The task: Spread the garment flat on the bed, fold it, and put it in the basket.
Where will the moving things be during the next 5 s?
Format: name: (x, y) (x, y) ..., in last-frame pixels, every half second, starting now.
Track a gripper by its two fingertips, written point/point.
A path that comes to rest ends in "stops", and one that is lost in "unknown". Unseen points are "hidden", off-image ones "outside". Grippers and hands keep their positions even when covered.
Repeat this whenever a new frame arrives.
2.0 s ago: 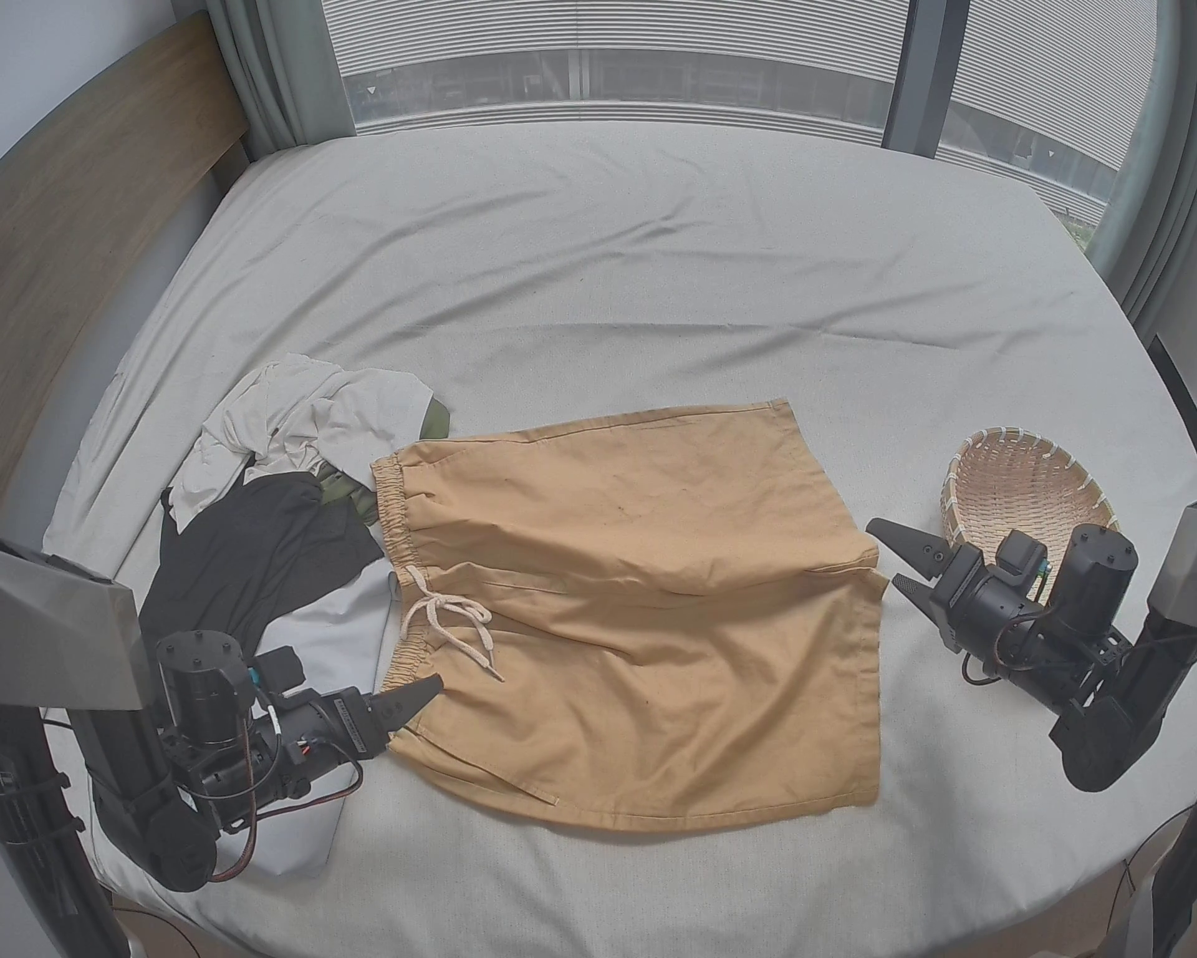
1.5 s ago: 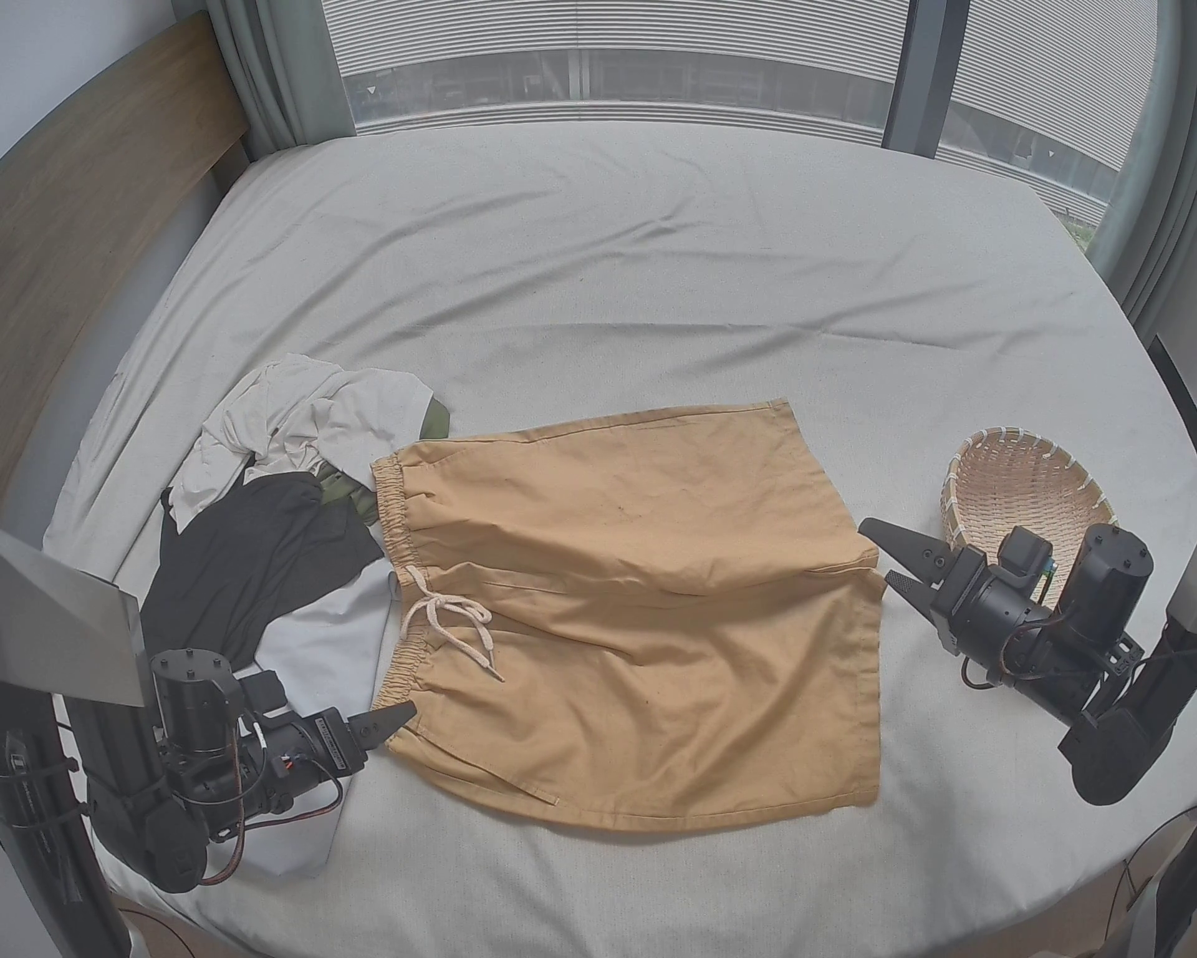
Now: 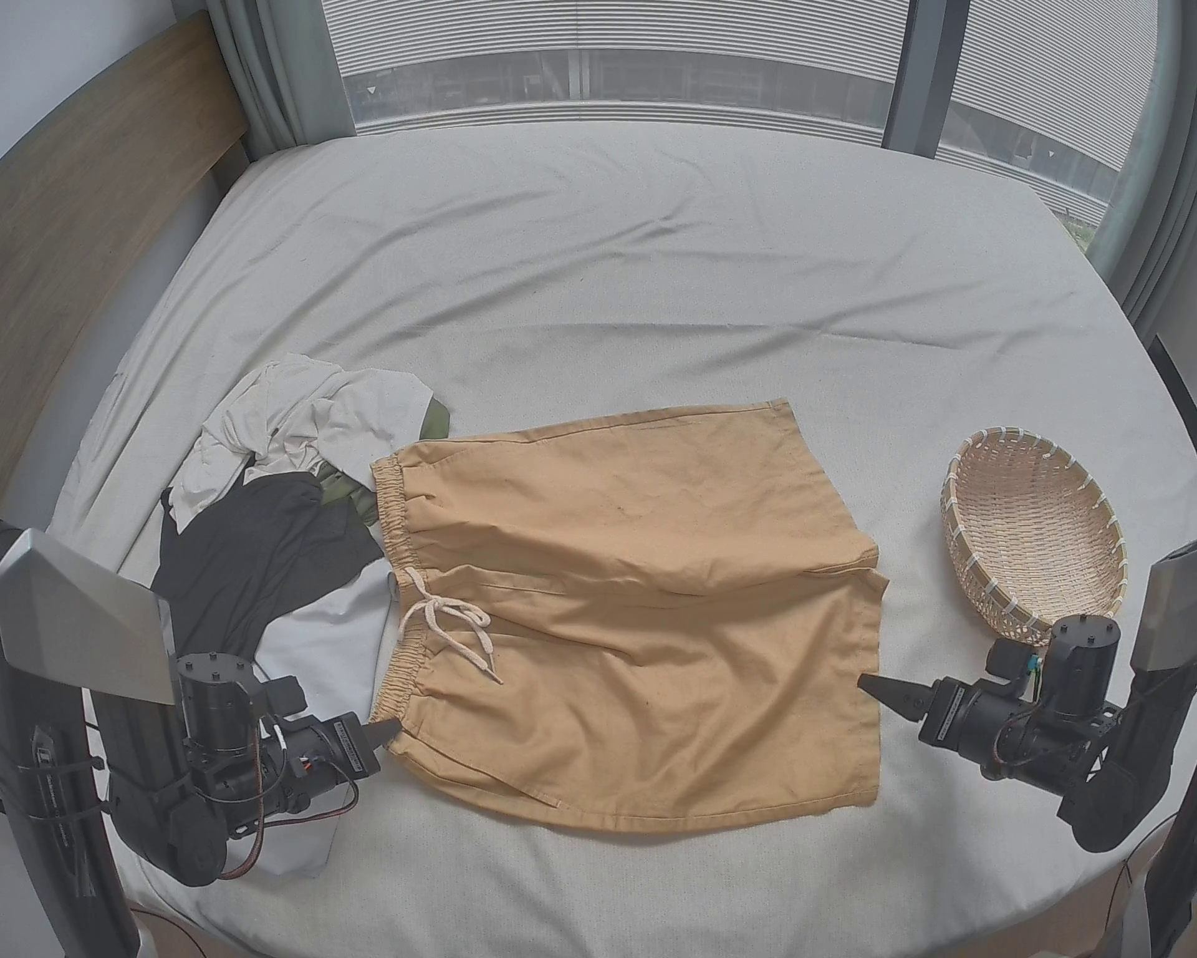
tan drawstring shorts: (640, 614) (640, 614) (640, 615) (640, 617) (641, 622) (644, 632) (647, 647) (650, 664) (649, 657) (643, 614) (644, 569)
robot's left gripper: (393, 725)/(398, 724) (394, 724)/(400, 722) (394, 724)/(399, 723) (393, 724)/(398, 723) (385, 753)/(389, 752) (392, 785)/(397, 785) (388, 812)/(394, 812) (386, 843)/(392, 843) (385, 816)/(390, 818) (372, 695)/(377, 695) (364, 628)/(368, 625)
robot's right gripper: (866, 680)/(918, 696) (852, 753)/(910, 759) (825, 783)/(880, 785) (856, 781)/(859, 781) (873, 775)/(877, 775) (886, 789)/(890, 789) (889, 825)/(894, 824) (900, 844)/(905, 843) (901, 785)/(905, 784) (921, 613)/(924, 614) (922, 482)/(925, 484)

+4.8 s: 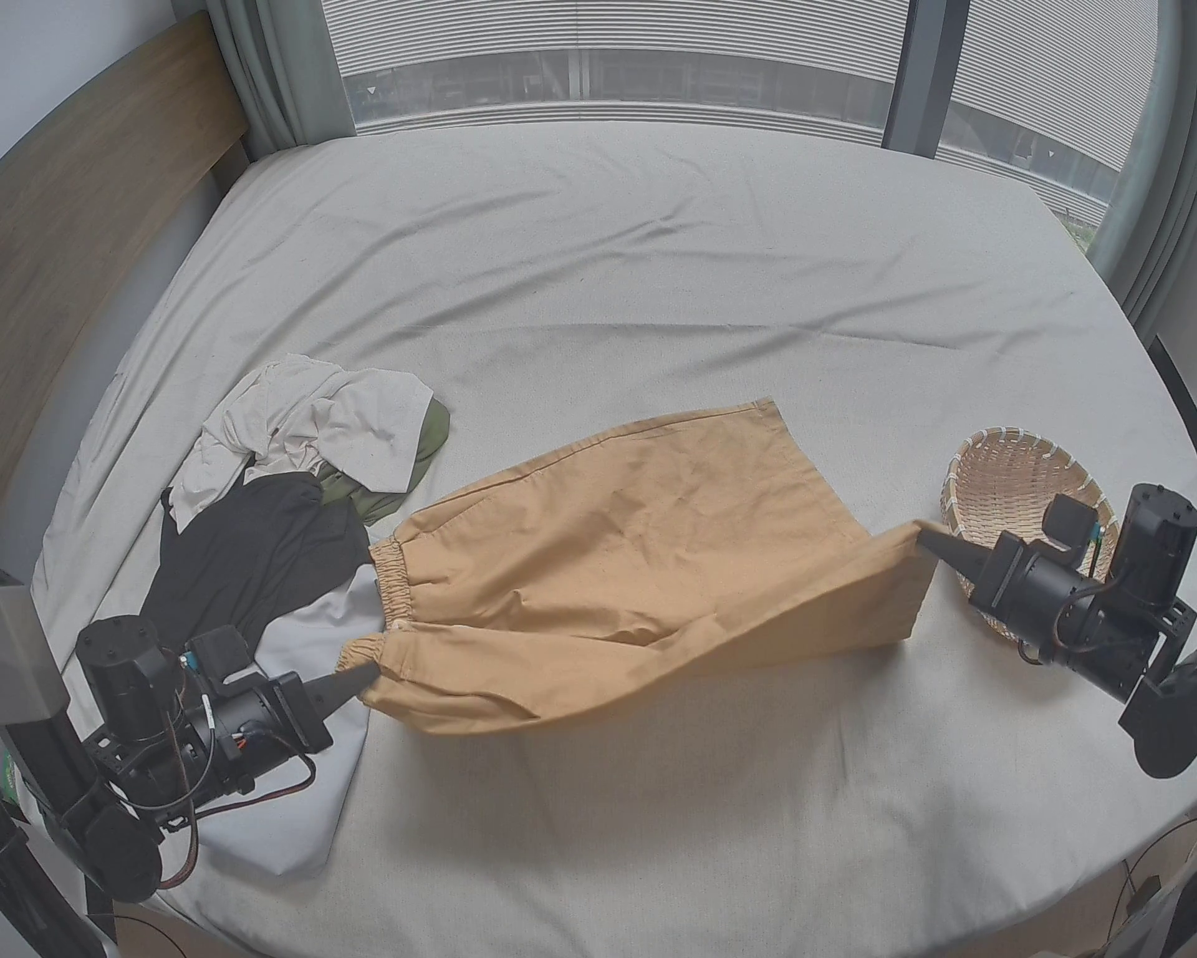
tan drawstring shorts: (640, 576) (651, 558) (651, 548) (647, 535) (640, 540) (631, 541) stops
robot's left gripper: (368, 661)/(373, 660) (364, 610)/(369, 608) (365, 582)/(370, 579) (371, 558)/(376, 554) (379, 554)/(383, 550) (351, 564)/(400, 517) (361, 600)/(408, 558) (349, 652)/(402, 635) (346, 662)/(405, 660) (346, 666)/(405, 663) (344, 673)/(404, 671)
robot's right gripper: (926, 520)/(929, 522) (903, 444)/(906, 446) (874, 390)/(877, 393) (852, 367)/(855, 369) (829, 367)/(837, 373) (814, 361)/(858, 401) (841, 436)/(883, 472) (855, 524)/(894, 561) (835, 568)/(876, 605) (821, 556)/(864, 593) (794, 528)/(836, 565)

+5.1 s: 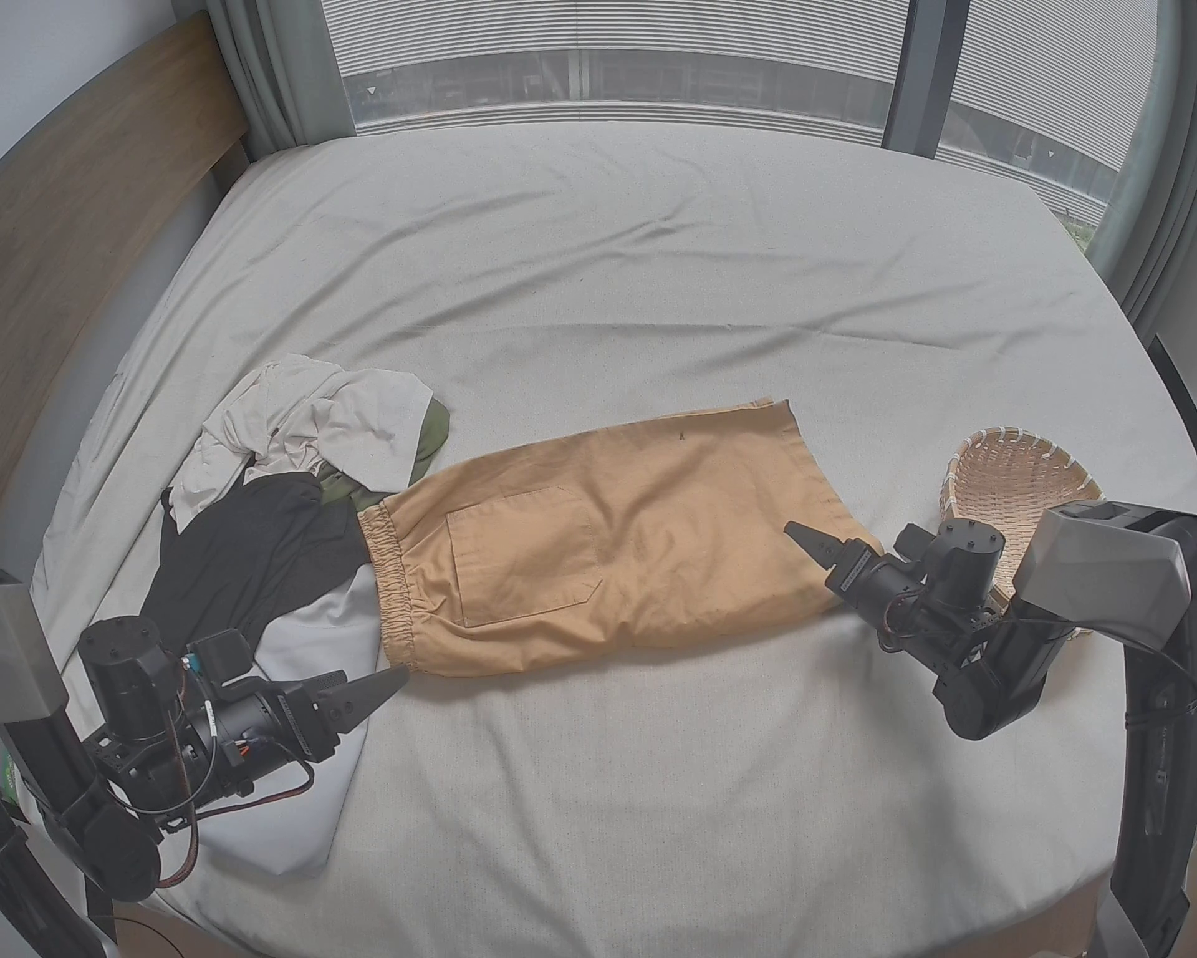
tan drawstring shorts: (628, 541) (628, 539) (645, 559) (668, 579) (692, 593) (688, 599) (688, 599) (688, 599) (688, 599) (677, 603) (630, 626)
robot's left gripper: (343, 674)/(404, 671) (343, 679)/(403, 676) (334, 690)/(394, 682) (344, 687)/(403, 678) (375, 679)/(437, 670) (400, 669)/(460, 655) (415, 654)/(478, 638) (439, 639)/(502, 624) (456, 634)/(514, 620) (466, 628)/(474, 625) (393, 656)/(400, 653)
robot's right gripper: (788, 524)/(830, 561) (800, 552)/(803, 555) (819, 568)/(821, 570) (859, 600)/(861, 601) (880, 613)/(882, 615) (868, 606)/(917, 630) (913, 595)/(955, 616) (928, 583)/(966, 602) (927, 584)/(964, 603) (925, 587)/(962, 605) (914, 594)/(953, 613)

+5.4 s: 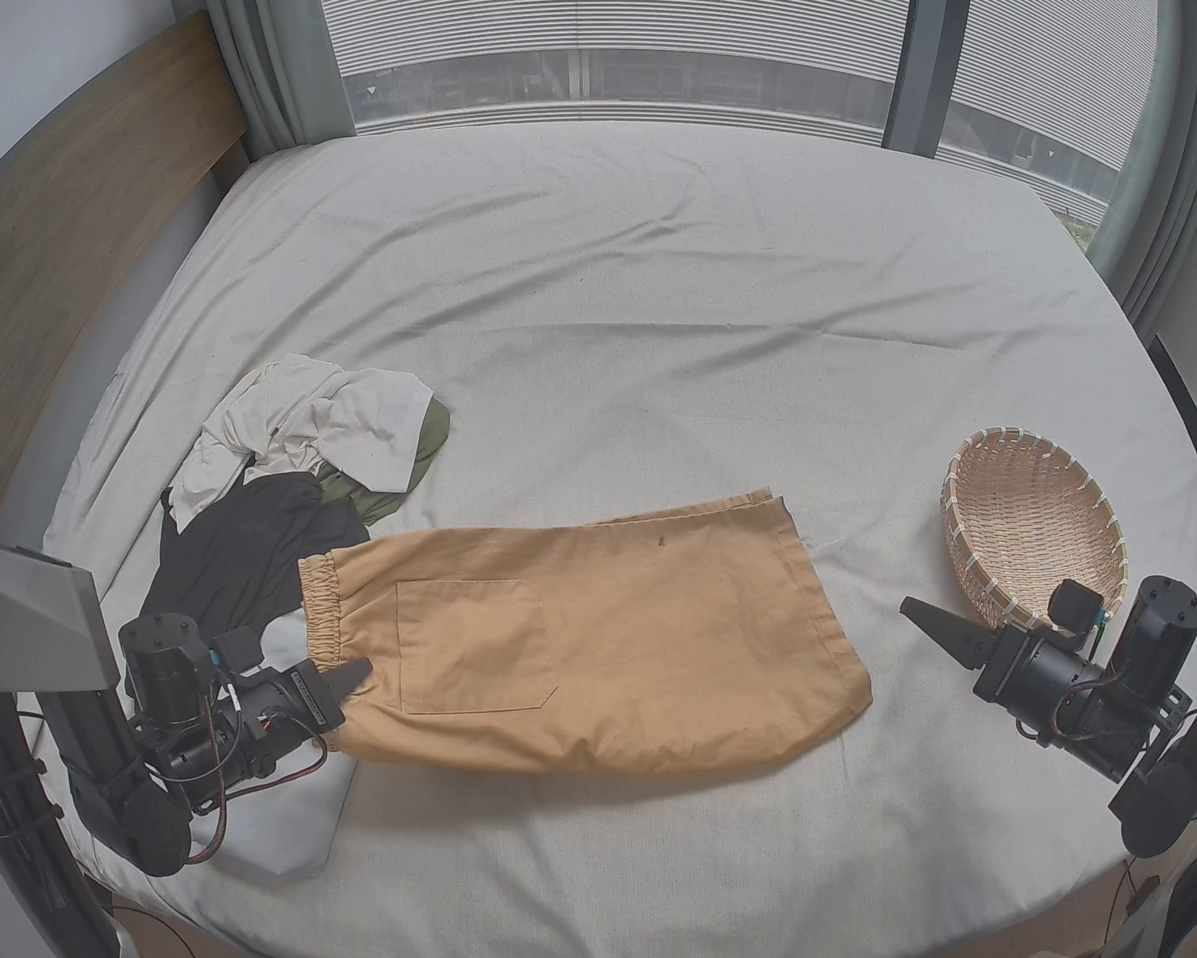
tan drawstring shorts: (593, 644) (623, 638) (653, 632) (681, 626) (699, 623) (712, 625) (715, 631) stops
robot's left gripper: (361, 666)/(368, 662) (415, 620)/(423, 617) (521, 565)/(529, 563) (611, 540)/(620, 538) (671, 544)/(682, 542) (710, 558)/(720, 557) (694, 567)/(746, 562) (703, 573)/(785, 567) (696, 581)/(779, 576) (629, 610)/(712, 604) (501, 641)/(576, 636)
robot's right gripper: (910, 598)/(950, 618) (909, 593)/(947, 616) (906, 589)/(943, 613) (908, 587)/(943, 614) (908, 585)/(941, 615) (910, 582)/(941, 615) (911, 581)/(942, 615) (910, 583)/(941, 616) (910, 586)/(941, 620) (904, 595)/(936, 628) (873, 612)/(908, 641)

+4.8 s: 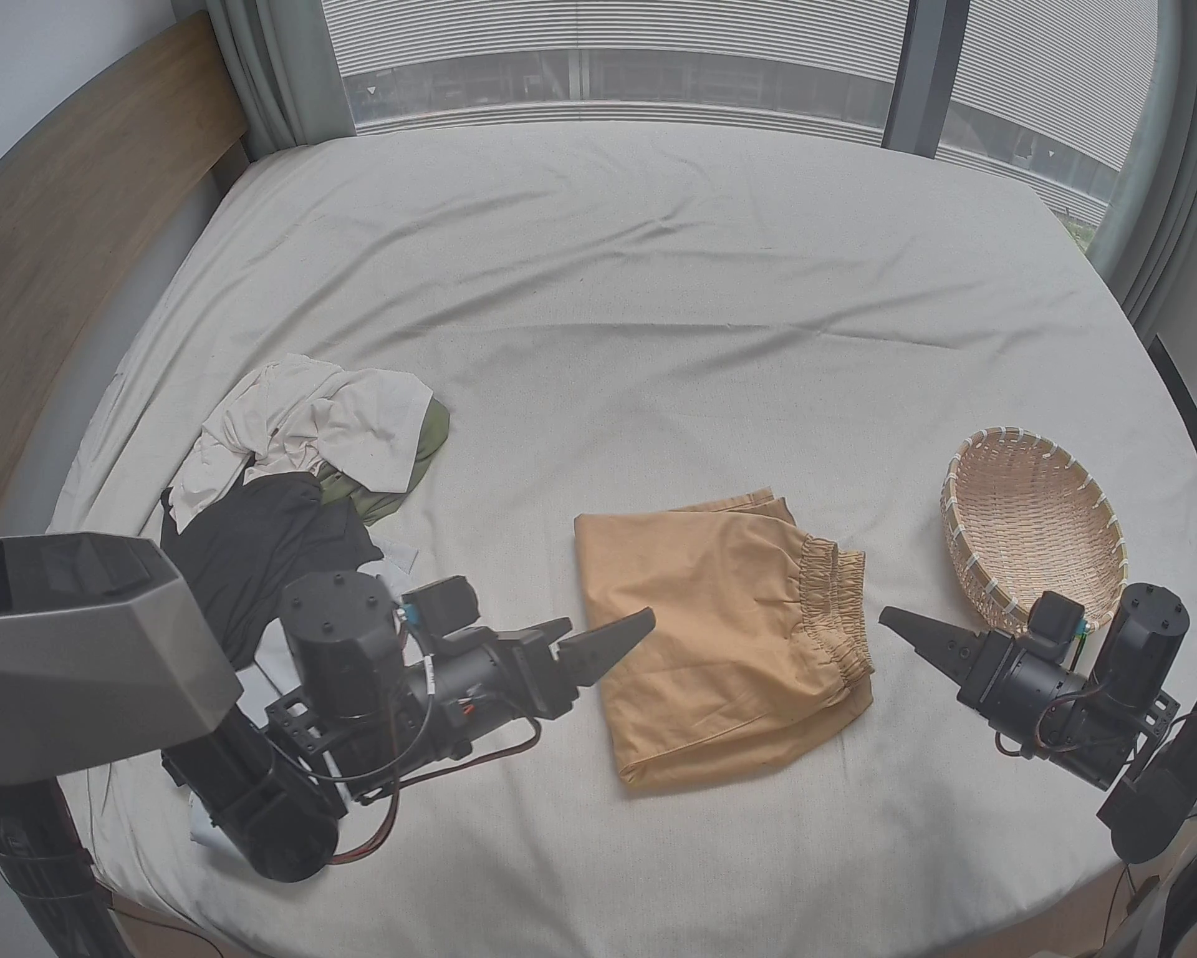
tan drawstring shorts: (718, 636) (718, 636) (718, 636) (718, 636) (719, 635) (720, 634) (740, 614) (789, 571) (846, 534) (956, 487) (1018, 467)
robot's left gripper: (558, 622)/(638, 617) (448, 653)/(525, 656) (431, 672)/(510, 674) (433, 684)/(513, 686) (430, 689)/(509, 691) (427, 690)/(506, 691) stops
robot's right gripper: (887, 609)/(921, 639) (853, 627)/(893, 655) (836, 674)/(886, 702) (816, 683)/(867, 713) (784, 643)/(833, 677) (789, 665)/(797, 670) (795, 602)/(802, 607) (840, 524)/(843, 529) (894, 485)/(898, 489) (998, 442)/(1005, 444) (1069, 424)/(1076, 428)

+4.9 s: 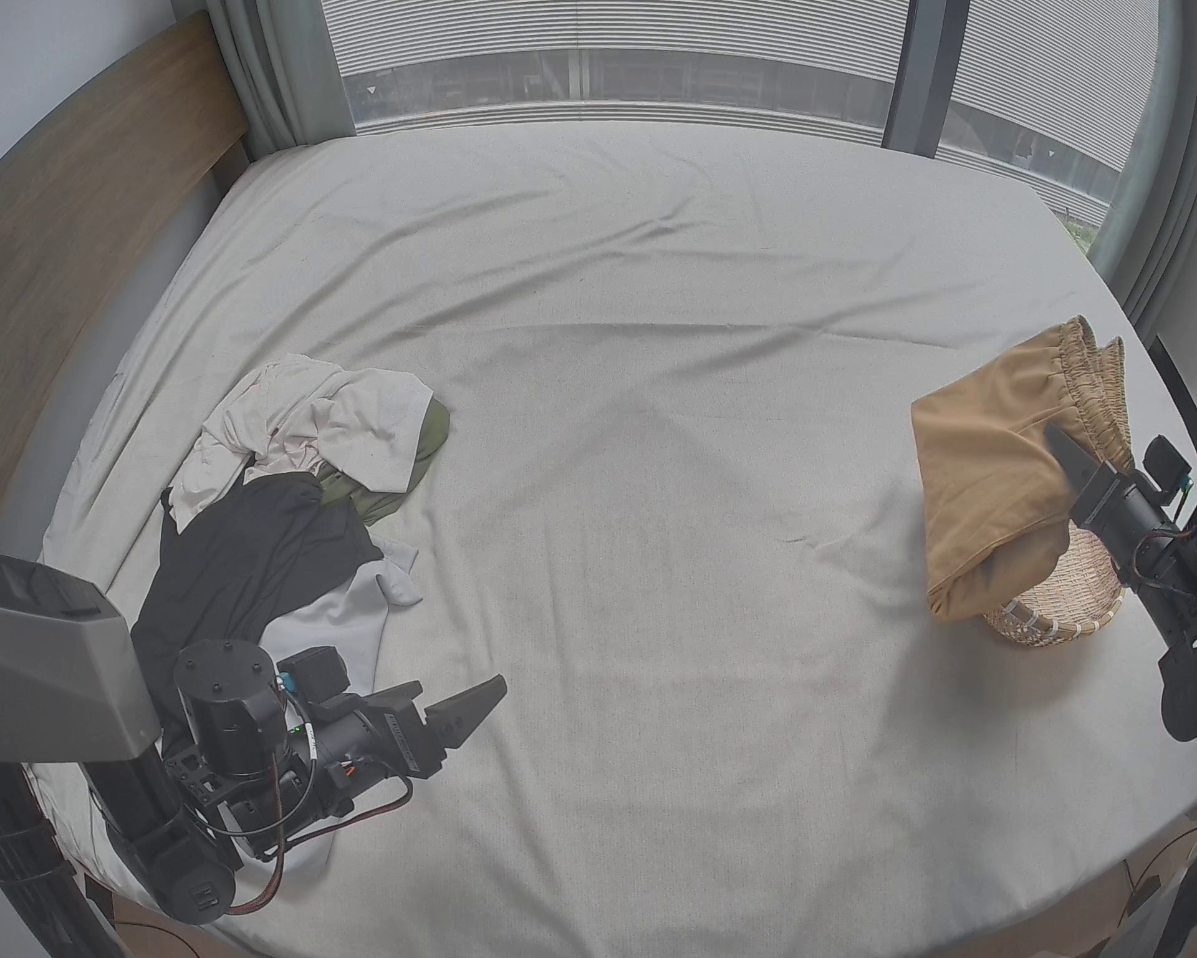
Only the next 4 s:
tan drawstring shorts: (1016, 466) (1027, 474) (1021, 498) (1016, 515) stops
robot's left gripper: (420, 684)/(500, 683) (419, 688)/(500, 687) (423, 689)/(505, 689) (427, 680)/(513, 682) (316, 645)/(399, 671) (190, 714)/(246, 780) (123, 777)/(174, 844) (97, 806)/(162, 871) (37, 789)/(124, 836)
robot's right gripper: (1057, 423)/(1064, 426) (1084, 444)/(1091, 448) (1081, 440)/(1126, 464) (1027, 467)/(1073, 474) (954, 644)/(1001, 597) (1054, 739)/(1085, 665) (1122, 809)/(1159, 731) (1135, 792)/(1190, 751) (1136, 791)/(1196, 754)

